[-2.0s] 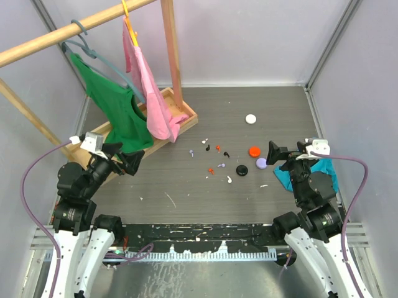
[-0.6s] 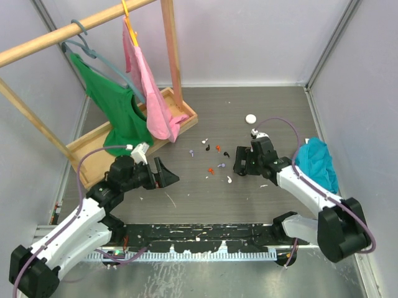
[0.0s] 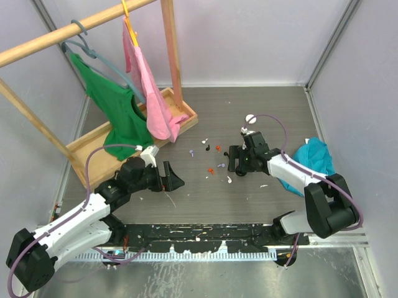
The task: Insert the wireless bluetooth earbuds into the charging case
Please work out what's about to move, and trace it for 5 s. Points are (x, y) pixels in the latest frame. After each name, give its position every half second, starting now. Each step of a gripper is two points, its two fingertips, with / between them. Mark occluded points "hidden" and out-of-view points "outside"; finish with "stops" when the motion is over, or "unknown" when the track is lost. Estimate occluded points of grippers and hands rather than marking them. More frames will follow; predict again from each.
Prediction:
black round charging case: (242, 170) (239, 171) (238, 171) (236, 168) (227, 158) (214, 153) (205, 154) (203, 154) (201, 154) (199, 157) (198, 163)
robot's left gripper: (168, 182)/(184, 182) (170, 182)/(186, 182) (170, 181)/(186, 182) (176, 181)/(191, 183) (185, 174)/(200, 175) (195, 165)/(209, 167) (203, 158)/(210, 160) (204, 153)/(208, 155) (203, 156)/(206, 158) (199, 160)/(201, 162) (198, 165)/(199, 167)
robot's right gripper: (229, 169)/(247, 169) (228, 168)/(245, 166) (231, 170)/(244, 169) (231, 170)/(242, 168) (222, 155)/(233, 155) (208, 150)/(218, 152) (201, 149)/(211, 152) (200, 149)/(210, 153) (197, 150)/(213, 152) (206, 151)/(223, 142) (201, 170)/(209, 156)

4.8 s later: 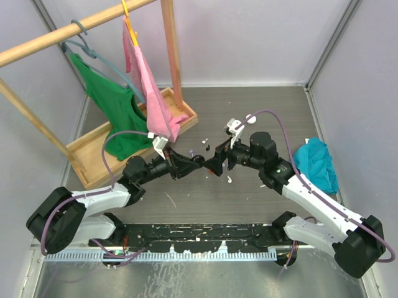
black round charging case: (198, 161) (197, 166) (195, 168) (195, 169) (194, 170) (193, 179) (193, 179) (192, 179) (193, 183) (189, 182) (184, 180)
robot's left gripper: (198, 162)/(199, 164) (196, 167)/(197, 170) (196, 170)/(196, 174) (197, 171)/(197, 174) (194, 173)/(195, 183) (193, 177)/(194, 186) (195, 181)/(195, 185) (193, 180)/(194, 185) (193, 183)/(193, 189) (189, 184)/(190, 189) (183, 181)/(185, 185)
robot's right gripper: (203, 163)/(215, 149) (200, 174)/(203, 162) (199, 175)/(200, 165) (198, 174)/(198, 169) (196, 173)/(197, 168) (197, 182)/(197, 176) (196, 183)/(196, 178) (196, 183)/(196, 176) (195, 178)/(197, 167) (196, 174)/(202, 160) (215, 157)/(227, 151)

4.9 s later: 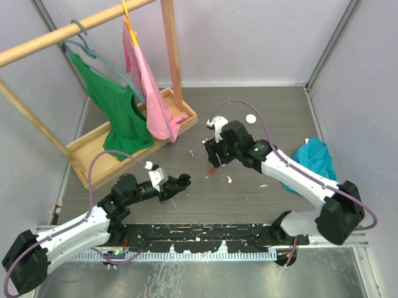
black round charging case: (184, 180) (184, 180) (184, 180) (185, 181) (186, 180) (188, 174) (190, 168) (190, 164) stops
black earbud: hidden (226, 154) (226, 154) (227, 154) (225, 155) (215, 155) (205, 155) (196, 159) (191, 162) stops
robot's left gripper: (184, 182)/(185, 186) (183, 182)/(185, 186) (184, 182)/(186, 186) (184, 183)/(186, 187) (185, 182)/(186, 187) (186, 175)/(188, 180) (191, 169)/(193, 173) (191, 166)/(193, 170) stops
robot's right gripper: (210, 160)/(222, 151) (222, 154)/(231, 151) (222, 152)/(229, 150) (223, 155)/(229, 153) (225, 155)/(228, 154) (219, 144)/(222, 143) (205, 151)/(208, 148) (196, 158)/(199, 155) (191, 161)/(193, 158) stops

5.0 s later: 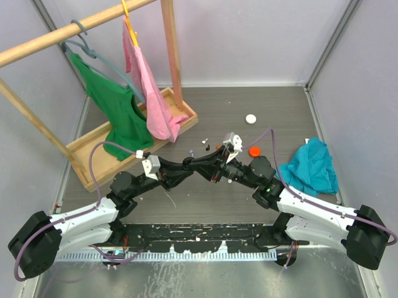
black round charging case: (188, 163) (188, 164) (188, 163) (187, 163) (187, 163) (186, 164) (185, 166) (180, 166) (178, 169) stops
black earbud: (188, 164) (188, 164) (188, 164) (188, 164) (188, 165) (187, 165) (186, 167) (181, 167) (178, 170) stops
robot's left gripper: (190, 166)/(192, 170) (191, 166)/(193, 171) (190, 166)/(192, 170) (189, 164)/(191, 169) (188, 165)/(190, 170) (187, 166)/(190, 170) (186, 167)/(188, 172) (180, 166)/(183, 171) (176, 170)/(179, 174) stops
robot's right gripper: (191, 163)/(192, 160) (191, 163)/(193, 160) (190, 165)/(191, 161) (189, 166)/(191, 161) (191, 169)/(199, 157) (190, 169)/(200, 156) (195, 166)/(207, 153) (195, 158)/(209, 148) (206, 150)/(218, 145) (208, 143)/(218, 138) (210, 144)/(221, 139)

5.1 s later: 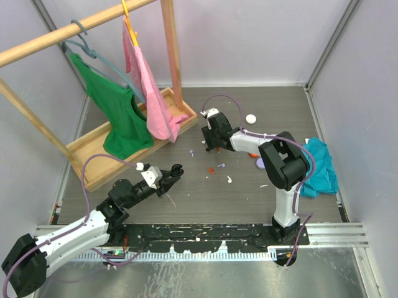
black earbud: (208, 148) (208, 150) (208, 151) (209, 151) (209, 151) (211, 154) hidden (191, 153) (187, 160) hidden hidden
robot's left gripper: (177, 172)/(179, 176) (177, 172)/(179, 176) (177, 172)/(179, 176) (177, 172)/(179, 176) (177, 172)/(179, 176) (176, 171)/(179, 175) (176, 170)/(179, 174) (180, 166)/(183, 170) stops
robot's right gripper: (211, 144)/(221, 139) (212, 151)/(222, 146) (205, 146)/(212, 142) (204, 150)/(209, 148) (205, 150)/(208, 149) (208, 152)/(211, 151) (208, 141)/(211, 139) (194, 148)/(197, 145) (184, 160)/(186, 157) (179, 162)/(181, 159) (178, 163)/(180, 160)

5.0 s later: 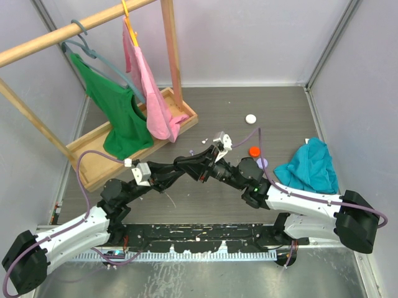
black round charging case: (180, 163) (179, 163) (180, 163) (180, 163) (184, 170) (188, 174) (190, 174) (181, 175) (172, 176) (168, 175) (167, 175)
robot's left gripper: (182, 165)/(184, 169) (181, 164)/(183, 169) (181, 165)/(184, 169) (182, 165)/(184, 169) (185, 171)/(187, 176) (189, 176)/(190, 181) (190, 175)/(191, 180) (186, 172)/(188, 176) (171, 175)/(174, 176) (165, 181)/(168, 180) (163, 179)/(170, 174)
robot's right gripper: (178, 163)/(180, 160) (178, 162)/(180, 159) (179, 163)/(182, 159) (179, 164)/(184, 158) (181, 165)/(192, 148) (185, 181)/(191, 163) (188, 189)/(189, 170) (190, 185)/(194, 166) (200, 169)/(215, 156) (208, 167)/(226, 157) (210, 167)/(228, 158)

